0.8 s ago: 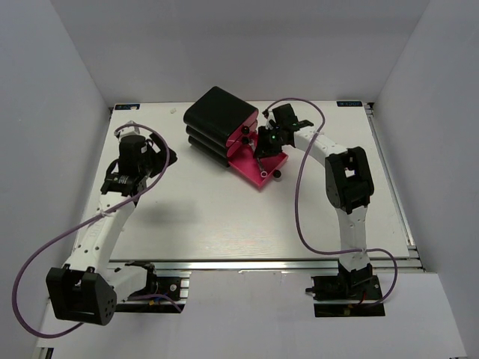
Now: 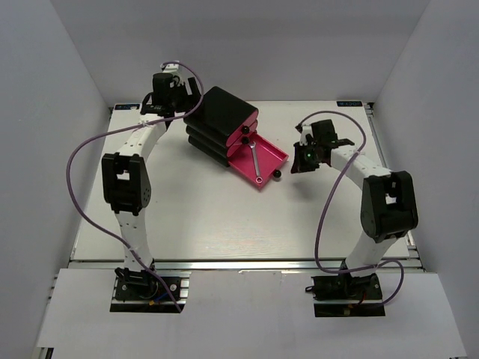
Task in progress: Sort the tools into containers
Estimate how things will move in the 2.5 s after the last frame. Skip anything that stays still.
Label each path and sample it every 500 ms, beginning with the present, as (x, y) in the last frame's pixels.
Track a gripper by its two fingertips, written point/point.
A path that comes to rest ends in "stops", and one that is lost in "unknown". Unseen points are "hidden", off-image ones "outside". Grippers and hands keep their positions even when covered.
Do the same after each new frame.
pink drawer with black knob: (257, 159) (253, 157) (236, 146) (227, 139) stops
robot's left gripper: (183, 102)/(203, 99) (196, 102)/(213, 102) (199, 104)/(216, 104) (199, 104)/(216, 104) (186, 103)/(206, 99) (159, 115)/(182, 109)
robot's right gripper: (292, 171)/(292, 171) (278, 170)/(278, 170) (254, 156)/(254, 156) (246, 148)/(246, 148) (266, 155)/(278, 153) (295, 163)/(315, 156)

